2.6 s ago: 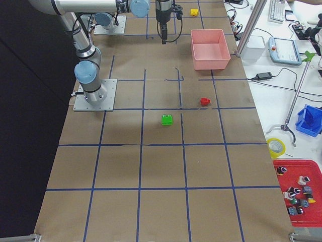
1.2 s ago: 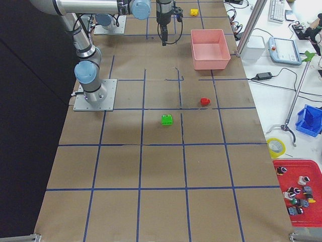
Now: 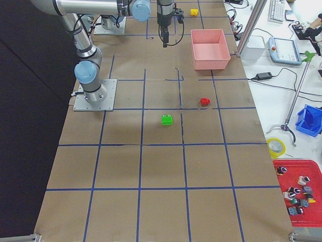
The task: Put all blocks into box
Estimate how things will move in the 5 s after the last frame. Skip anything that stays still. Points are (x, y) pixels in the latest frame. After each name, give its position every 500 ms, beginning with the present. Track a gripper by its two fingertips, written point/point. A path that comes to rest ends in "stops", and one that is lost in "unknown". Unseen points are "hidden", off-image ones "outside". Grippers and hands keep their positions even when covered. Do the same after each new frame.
green block: (167, 120) (167, 120) (167, 120) (167, 120) (167, 120) (167, 120) (167, 120) (167, 120) (167, 120) (173, 106) (180, 89)
robot's left gripper: outside outside outside outside (171, 2)/(166, 7) (172, 8)/(166, 13) (171, 11)/(165, 16) (169, 13)/(166, 16) (171, 9)/(168, 13) outside outside
robot's right gripper: (164, 38)/(165, 48) (168, 55)/(171, 66) (170, 77)/(171, 89) (171, 93)/(172, 105) (169, 103)/(170, 115) (168, 111)/(168, 123) (166, 113)/(166, 125) (166, 114)/(166, 125) (166, 116)/(166, 125) (168, 115)/(168, 123) (178, 95)/(179, 103)

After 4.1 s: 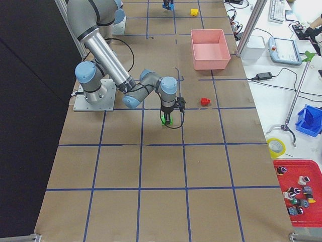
green block: (167, 119) (174, 102) (182, 85) (187, 73) hidden hidden hidden (201, 58) hidden hidden hidden
blue block: (168, 7) hidden hidden hidden hidden (207, 46) stops
robot's left gripper: (172, 7)/(169, 11) outside outside (208, 6)/(209, 9) (211, 26)/(213, 30) (211, 27)/(213, 32) (211, 13)/(214, 18) outside/(208, 1) outside outside outside/(198, 4)
robot's right gripper: (166, 116)/(166, 124) (169, 113)/(170, 121) (181, 88)/(181, 96) (190, 63)/(190, 70) (204, 48)/(205, 56) (205, 37)/(206, 45) (205, 31)/(205, 43) (208, 36)/(209, 48) (208, 59)/(210, 70) (208, 83)/(210, 92) (204, 93)/(206, 103)

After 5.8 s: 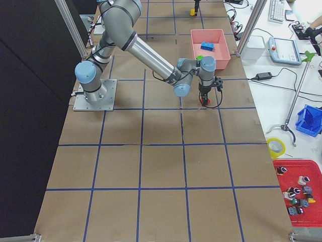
red block: (205, 102) (206, 100) (206, 93) (208, 72) (210, 52) (210, 37) (205, 43) (201, 50) (198, 53) stops
yellow block: (194, 12) (194, 12) (194, 12) hidden hidden hidden hidden hidden hidden (208, 35) (206, 40)
robot's left gripper: (197, 12)/(196, 17) (196, 12)/(195, 17) (195, 13)/(195, 16) (196, 8)/(196, 11) outside outside outside/(203, 0) (206, 6)/(207, 9) (209, 21)/(211, 25) (209, 35)/(211, 39) (209, 32)/(212, 38)
robot's right gripper: (203, 97)/(204, 106) (204, 99)/(204, 106) (206, 97)/(207, 101) (209, 80)/(210, 84) (207, 46)/(206, 50) (208, 34)/(208, 39) (208, 31)/(208, 40) (208, 32)/(208, 44) (199, 45)/(201, 57) (182, 39)/(184, 49) (167, 30)/(169, 39)

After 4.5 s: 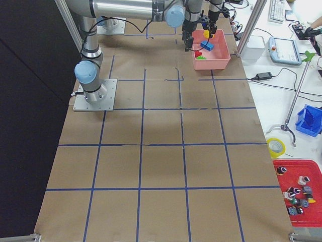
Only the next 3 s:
yellow block: (208, 34) (206, 40) (204, 45) (202, 50) stops
robot's left gripper: (209, 34)/(211, 38) (209, 33)/(212, 39) (207, 15)/(210, 22) outside/(192, 3) outside stops
robot's right gripper: (183, 40)/(186, 51) (168, 30)/(170, 39) (161, 36)/(162, 46) stops

